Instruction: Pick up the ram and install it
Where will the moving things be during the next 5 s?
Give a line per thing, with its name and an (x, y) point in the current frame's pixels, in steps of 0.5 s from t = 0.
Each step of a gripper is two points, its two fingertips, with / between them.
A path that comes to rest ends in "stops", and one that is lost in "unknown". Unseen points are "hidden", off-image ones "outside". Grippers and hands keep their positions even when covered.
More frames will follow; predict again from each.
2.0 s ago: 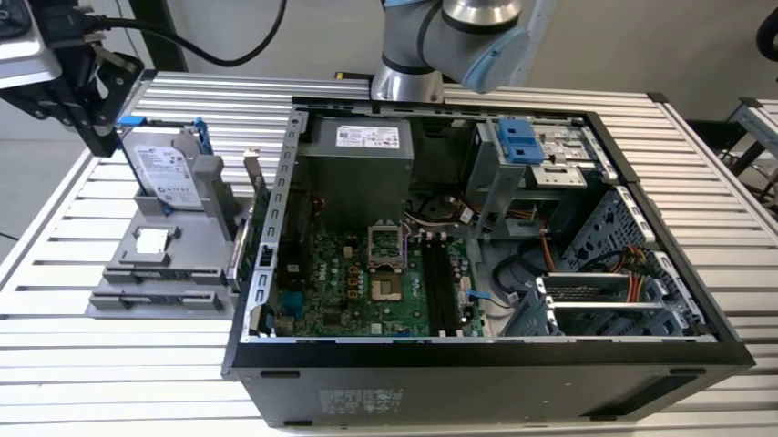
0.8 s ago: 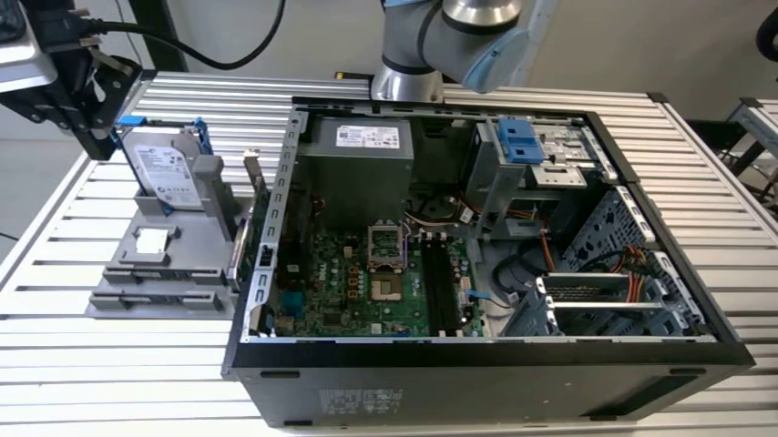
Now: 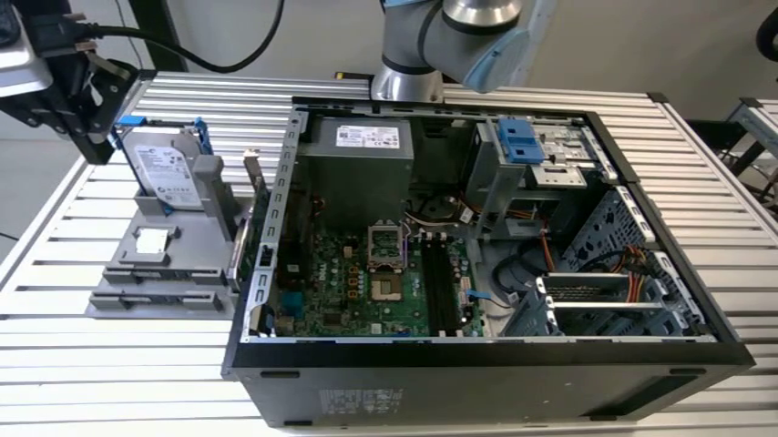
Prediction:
gripper: (102, 157)/(102, 157) (101, 159)/(101, 159) (100, 163)/(100, 163) (97, 169)/(97, 169) (94, 176)/(94, 176) stops

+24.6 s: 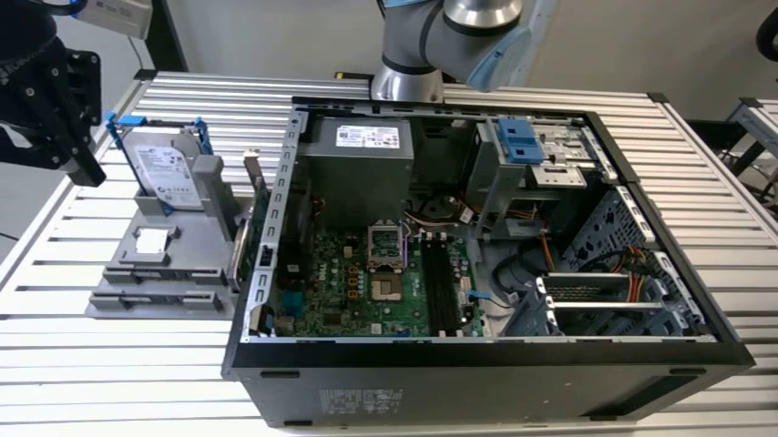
gripper: (91, 180)/(91, 180) (91, 180)/(91, 180) (91, 180)/(91, 180) (91, 180)/(91, 180) (91, 180)/(91, 180) (91, 181)/(91, 181) (91, 182)/(91, 182) (91, 182)/(91, 182) (92, 182)/(92, 182) (92, 182)/(92, 182) (99, 144)/(69, 206)

